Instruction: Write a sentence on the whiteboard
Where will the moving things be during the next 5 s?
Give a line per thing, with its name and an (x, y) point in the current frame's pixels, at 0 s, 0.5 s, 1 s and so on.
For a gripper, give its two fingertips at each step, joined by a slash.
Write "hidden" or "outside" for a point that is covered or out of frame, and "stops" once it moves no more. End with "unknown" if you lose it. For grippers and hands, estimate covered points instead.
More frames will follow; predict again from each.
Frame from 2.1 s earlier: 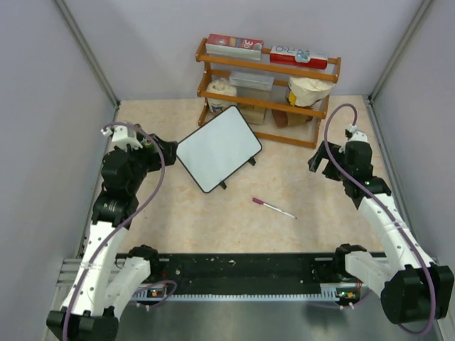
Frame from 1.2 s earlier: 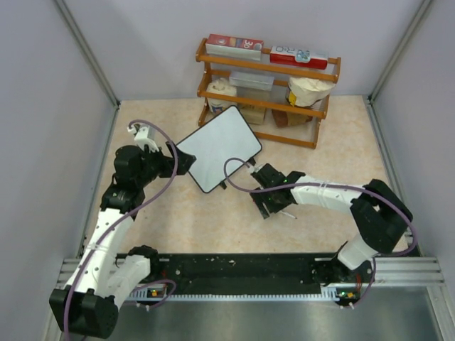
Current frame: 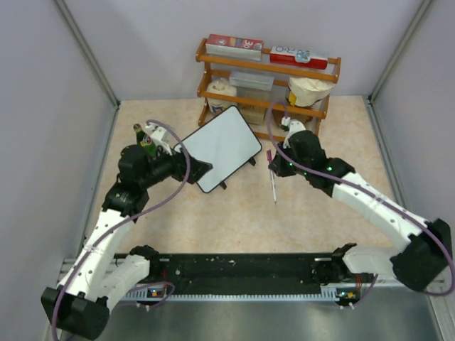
white marker with magenta cap: (272, 175) (269, 166) (271, 159) (255, 140) (263, 151) (263, 158) (268, 156) (269, 156) (269, 160) stops
robot's left gripper: (195, 158)/(211, 165) (263, 174)/(274, 183) (274, 180)/(274, 180) (258, 165)/(259, 165) (261, 177)/(261, 178) (260, 184)/(261, 185) (259, 175)/(263, 184) (261, 177)/(261, 177) (259, 183)/(259, 183) (262, 185)/(262, 185) (263, 186)/(263, 186)
robot's right gripper: (271, 166)/(271, 166) (271, 155)/(271, 155) (274, 148)/(274, 148) (266, 147)/(279, 145) (261, 161)/(262, 151) (253, 162)/(253, 161) (259, 155)/(259, 155) (258, 157)/(263, 154) (266, 165)/(269, 157) (266, 172)/(266, 165) (261, 173)/(260, 171)

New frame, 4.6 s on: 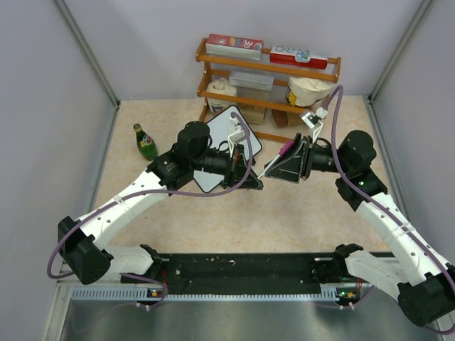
white marker with magenta cap: (272, 163) (272, 163) (272, 164) (272, 165) (273, 166) (277, 167) (281, 168) stops
robot's left gripper: (263, 185)/(263, 185) (262, 186)/(262, 186) (262, 188)/(262, 188) (262, 189)/(262, 189) (254, 181)/(259, 195) (212, 179)/(234, 180) (211, 202)/(231, 197) (219, 193)/(232, 188) (219, 189)/(225, 187) (216, 188)/(219, 187) (214, 196)/(216, 195)
robot's right gripper: (265, 173)/(264, 167) (260, 172)/(260, 169) (260, 172)/(261, 170) (262, 174)/(262, 173) (263, 171)/(263, 170) (273, 170)/(273, 170) (275, 170)/(276, 170) stops

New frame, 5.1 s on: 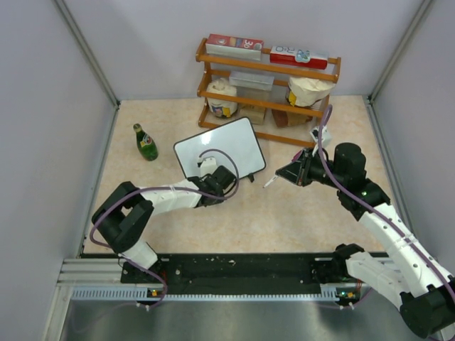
black-framed whiteboard: (220, 154) (233, 170) (245, 185) (254, 196) (259, 201) stops
white marker with magenta cap: (283, 169) (285, 172) (295, 178) (301, 183) (304, 185) (304, 186) stops
robot's left gripper: (214, 198)/(217, 197) (225, 212)/(227, 212) (232, 227)/(235, 227) (241, 241)/(244, 242) (243, 247)/(256, 249) (249, 247)/(261, 250) (241, 248)/(256, 251) (234, 240)/(247, 241) (242, 240)/(253, 243) (248, 242)/(259, 246) (235, 228)/(254, 233)
robot's right gripper: (278, 171)/(278, 170) (279, 173)/(280, 173) (291, 177)/(291, 177) (297, 185)/(298, 185) (299, 186)/(299, 186) stops

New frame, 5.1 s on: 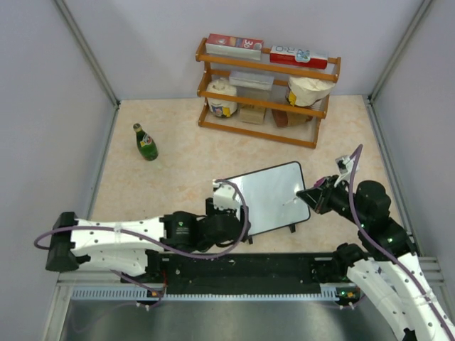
white marker with magenta cap: (304, 192) (301, 200) (299, 202) (295, 196) (287, 188) (287, 187) (283, 187) (276, 188) (269, 186) (264, 183) (258, 180)
robot's left gripper: (228, 218)/(249, 224) (198, 184)/(220, 186) (207, 183)/(226, 184) (199, 181)/(213, 179) (198, 182)/(211, 182) (197, 186)/(211, 185) (199, 191)/(212, 191) (210, 192)/(219, 195) (220, 197)/(225, 202) (222, 197)/(226, 201) (225, 201)/(225, 201)
robot's right gripper: (299, 192)/(300, 191) (295, 202)/(296, 202) (294, 204)/(295, 204) (290, 198)/(291, 198) (282, 189)/(282, 189) (281, 187)/(282, 187) (280, 186)/(280, 186) (270, 191)/(271, 190) (264, 186)/(264, 186) (259, 184)/(260, 184) (253, 181)/(253, 180)

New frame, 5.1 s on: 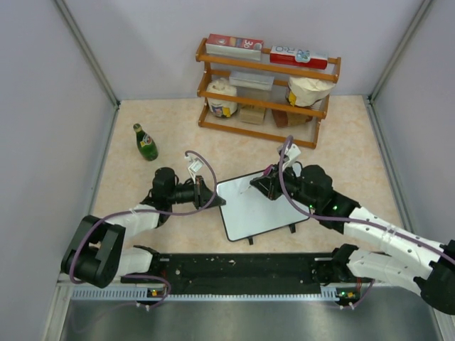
white marker with magenta cap: (257, 180) (251, 177) (248, 175) (246, 174) (246, 174) (246, 176) (247, 181) (247, 185) (253, 181) (252, 177) (248, 174)
robot's right gripper: (252, 181)/(252, 180) (246, 178)/(247, 177) (243, 174)/(243, 173) (241, 174)/(242, 173) (241, 173)/(242, 172) (242, 176)/(243, 175) (242, 181)/(242, 181) (242, 187)/(243, 186) (247, 182)/(248, 181) (249, 176)/(250, 175) (242, 175)/(243, 174)

